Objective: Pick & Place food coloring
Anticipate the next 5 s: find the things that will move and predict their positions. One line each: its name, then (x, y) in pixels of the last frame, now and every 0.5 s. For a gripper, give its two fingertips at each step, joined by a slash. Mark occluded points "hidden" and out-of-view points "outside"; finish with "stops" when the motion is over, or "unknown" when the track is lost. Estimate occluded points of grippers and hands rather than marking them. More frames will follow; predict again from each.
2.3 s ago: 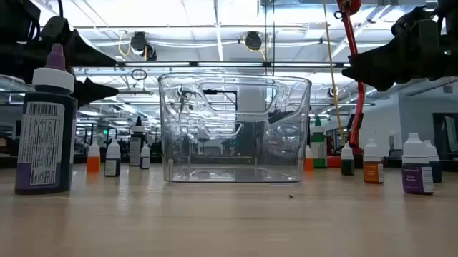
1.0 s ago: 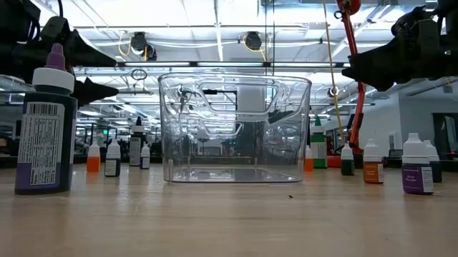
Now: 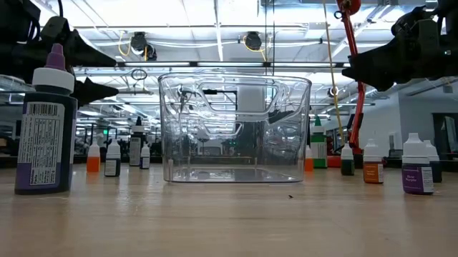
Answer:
robot's right gripper: (350, 73)/(345, 82) (350, 72)/(345, 82) (350, 73)/(345, 82) (350, 72)/(345, 82) (350, 72)/(345, 82) (350, 72)/(345, 82) (350, 73)/(345, 82) (352, 35)/(346, 54) (356, 21)/(348, 45) (353, 26)/(347, 48) (338, 28)/(344, 46)

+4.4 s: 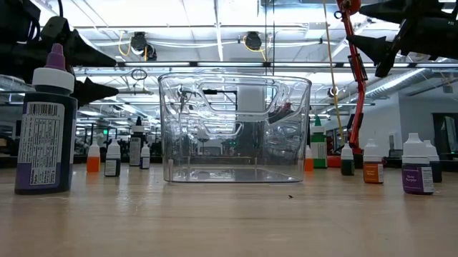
large green food coloring bottle: (318, 143) (318, 143) (318, 143) (318, 143) (318, 143) (318, 143) (310, 122) (296, 88) (281, 54) (255, 102) (247, 131)
robot's right gripper: (355, 23)/(348, 46) (346, 33)/(347, 53) (314, 55)/(329, 61) (308, 113)/(323, 111) (310, 133)/(325, 130) (319, 144)/(333, 139) (314, 144)/(327, 140) (315, 134)/(321, 133) (269, 52)/(275, 56) (245, 95)/(250, 95) (249, 133)/(252, 131)

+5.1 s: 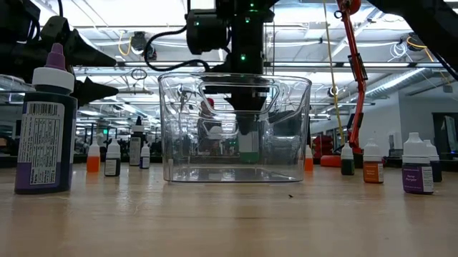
small bright orange bottle: (308, 159) (308, 159) (308, 159) (308, 159) (308, 159) (308, 159) (308, 159) (305, 150) (297, 127) (288, 105) (254, 93)
robot's right gripper: (249, 134)/(253, 132) (245, 135)/(252, 130) (241, 131)/(249, 127) (285, 88)/(294, 86) (310, 130)/(320, 127) (301, 152)/(311, 151) (300, 153)/(309, 152) (301, 153)/(308, 152) (307, 153)/(309, 153) (302, 125)/(303, 125) (238, 56)/(239, 57)

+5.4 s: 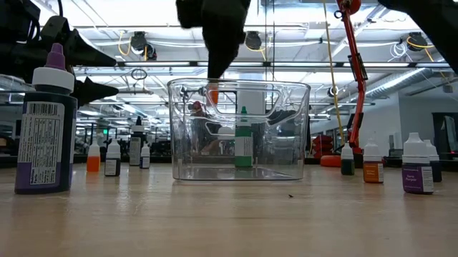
small bright orange bottle: (213, 90) (209, 134) (219, 155) (212, 152) stops
robot's right gripper: (213, 87)/(213, 88) (206, 131)/(206, 131) (217, 153)/(217, 152) (210, 138)/(210, 138) (211, 153)/(211, 153) (205, 153)/(207, 153) (230, 103)/(233, 106) (322, 85)/(327, 86) (340, 141)/(349, 139) (342, 156)/(351, 154) (338, 157)/(347, 156)

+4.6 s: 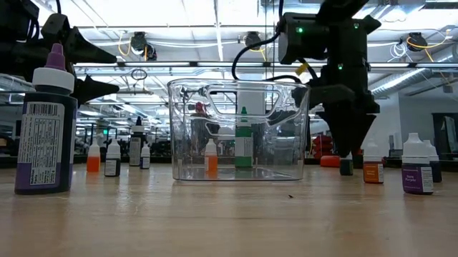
small dark green bottle: (346, 160) (345, 160) (339, 154) (310, 122) (270, 121) (229, 121) (221, 137) (229, 152) (231, 155) stops
robot's right gripper: (340, 157)/(349, 156) (340, 157)/(348, 156) (333, 156)/(335, 156) (305, 112)/(306, 113) (241, 52)/(242, 53) (215, 101)/(216, 101) (220, 137)/(221, 137) (234, 154)/(235, 154) (230, 153)/(235, 153) (245, 102)/(252, 105) (322, 95)/(324, 98)

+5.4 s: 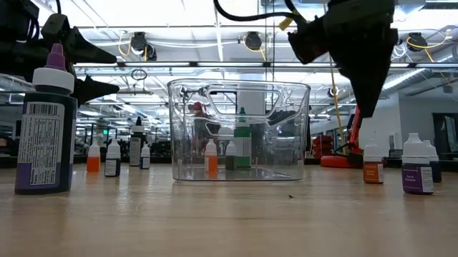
small orange-labeled bottle: (373, 162) (373, 162) (373, 162) (373, 162) (373, 162) (373, 162) (359, 160) (315, 89) (243, 67) (243, 103) (242, 140)
robot's right gripper: (360, 116)/(363, 118) (363, 133)/(366, 134) (366, 149)/(368, 149) (358, 158)/(361, 158) (362, 158)/(365, 159) (364, 158)/(367, 159) (351, 155)/(352, 155) (306, 85)/(307, 85) (237, 73)/(238, 74) (244, 132)/(244, 133) (241, 147)/(241, 147)

